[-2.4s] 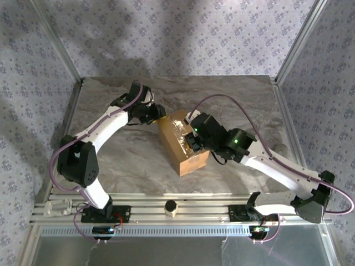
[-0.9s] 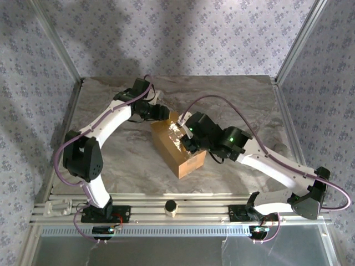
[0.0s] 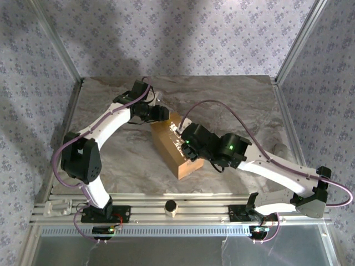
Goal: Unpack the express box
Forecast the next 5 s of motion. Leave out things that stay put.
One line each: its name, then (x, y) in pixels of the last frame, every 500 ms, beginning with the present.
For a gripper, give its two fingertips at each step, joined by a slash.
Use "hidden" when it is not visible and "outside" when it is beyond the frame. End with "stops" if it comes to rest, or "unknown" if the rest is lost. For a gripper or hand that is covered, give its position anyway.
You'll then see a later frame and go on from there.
yellow and black utility knife: hidden hidden hidden hidden hidden (197, 151) (199, 152) hidden hidden hidden (210, 149)
robot's left gripper: (159, 119)/(167, 117) (159, 119)/(167, 117) (156, 118)/(165, 116) (155, 117)/(163, 115) (153, 116)/(161, 114) (152, 116)/(160, 114) (151, 115)/(160, 113) (146, 109)/(156, 107) (146, 104)/(156, 103) (159, 125)/(168, 125) (156, 125)/(166, 124)
robot's right gripper: (185, 145)/(189, 142) (187, 147)/(191, 145) (189, 147)/(193, 145) (190, 147)/(193, 145) (190, 147)/(194, 145) (191, 148)/(195, 145) (195, 148)/(199, 145) (204, 155)/(207, 152) (204, 151)/(208, 148) (202, 147)/(206, 145) (203, 147)/(207, 144)

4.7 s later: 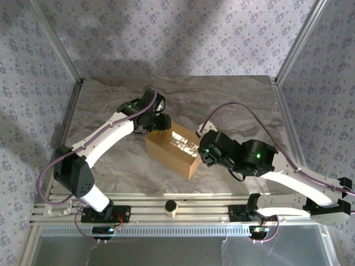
brown cardboard box: (174, 149) (173, 148) (172, 145) (170, 142) stops
yellow and black utility knife: hidden (210, 149) hidden hidden hidden hidden hidden hidden (224, 122) (224, 122) hidden
robot's left gripper: (158, 126)/(167, 125) (155, 123)/(165, 122) (152, 119)/(162, 118) (150, 106)/(160, 105) (127, 119)/(136, 116) (123, 124)/(133, 120) (123, 127)/(133, 123) (126, 130)/(135, 126) (130, 132)/(140, 129) (143, 136)/(151, 133) (149, 133)/(157, 129)
robot's right gripper: (202, 147)/(206, 145) (203, 146)/(207, 143) (209, 148)/(212, 146) (215, 131)/(219, 130) (226, 117)/(230, 117) (235, 112)/(239, 111) (229, 113)/(232, 112) (220, 116)/(229, 113) (208, 107)/(223, 106) (198, 100)/(213, 102) (184, 118)/(197, 120)

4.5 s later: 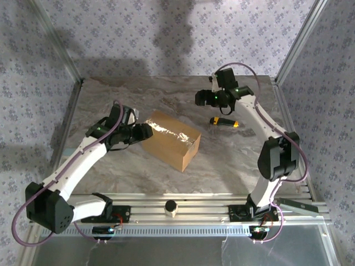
brown cardboard box: (170, 141) (170, 140) (171, 139) (171, 138) (172, 138) (172, 137) (173, 136) (174, 134) (175, 132) stops
robot's left gripper: (142, 136)/(151, 133) (149, 133)/(157, 129) (148, 129)/(157, 125) stops
robot's right gripper: (198, 100)/(213, 101) (184, 117)/(197, 119) (177, 128)/(190, 128) (174, 133)/(189, 130) (168, 132)/(184, 125) (170, 132)/(185, 124) (173, 128)/(189, 121) (182, 117)/(198, 111) (190, 112)/(206, 110) (191, 114)/(198, 114) (192, 114)/(196, 114)

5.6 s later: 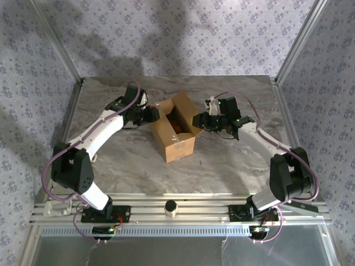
brown cardboard box: (175, 127) (173, 127) (171, 128) (169, 129) (169, 129) (168, 130) (169, 128) (170, 126) (168, 124) (167, 117) (169, 111)
robot's left gripper: (148, 120)/(157, 117) (141, 119)/(150, 117) (149, 117)/(160, 117) (154, 112)/(165, 113) (152, 115)/(163, 117) (148, 115)/(159, 117) (144, 115)/(156, 117) (137, 120)/(149, 123) (131, 131)/(142, 131) (141, 139)/(151, 140) (141, 135)/(152, 136)
robot's right gripper: (191, 123)/(193, 124) (187, 126)/(190, 127) (183, 128)/(186, 129) (182, 130)/(185, 130) (182, 130)/(185, 131) (184, 130)/(186, 130) (185, 129)/(187, 129) (187, 128)/(188, 128) (185, 125)/(187, 126) (187, 111)/(189, 111) (184, 108)/(195, 110)

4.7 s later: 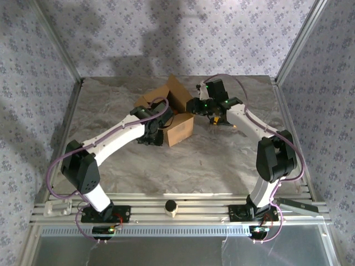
brown cardboard box: (167, 112) (171, 111) (171, 111) (172, 111) (173, 114) (175, 122) (173, 123) stops
robot's left gripper: (146, 141)/(156, 142) (131, 123)/(143, 123) (121, 86)/(133, 85) (142, 83)/(151, 82) (141, 101)/(150, 99) (139, 124)/(148, 122) (141, 131)/(151, 129) (140, 130)/(151, 129) (141, 133)/(151, 131) (141, 136)/(151, 134) (141, 137)/(151, 136)
robot's right gripper: (186, 108)/(190, 109) (186, 104)/(199, 106) (186, 121)/(203, 124) (181, 120)/(197, 126) (184, 118)/(200, 124) (186, 111)/(202, 116) (181, 109)/(199, 111) (179, 121)/(199, 118) (179, 128)/(198, 122) (184, 125)/(203, 119) (190, 114)/(211, 111)

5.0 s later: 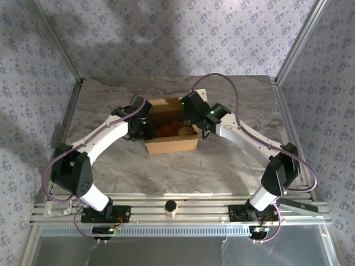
brown cardboard box: (172, 125) (173, 125) (168, 125) (167, 124) (166, 124) (165, 123) stops
robot's left gripper: (141, 137)/(151, 136) (140, 138)/(150, 136) (138, 132)/(148, 131) (144, 118)/(154, 119) (144, 122)/(154, 124) (143, 128)/(153, 129) (139, 125)/(149, 127) (133, 119)/(143, 120) (123, 115)/(134, 116) (119, 122)/(130, 122) (114, 126)/(125, 123)
robot's right gripper: (190, 114)/(211, 111) (206, 117)/(227, 119) (207, 121)/(225, 126) (204, 119)/(223, 123) (196, 119)/(215, 123) (193, 120)/(211, 123) (193, 120)/(208, 123) (193, 120)/(208, 124) (193, 121)/(208, 124) (192, 112)/(209, 114) (173, 104)/(188, 103)

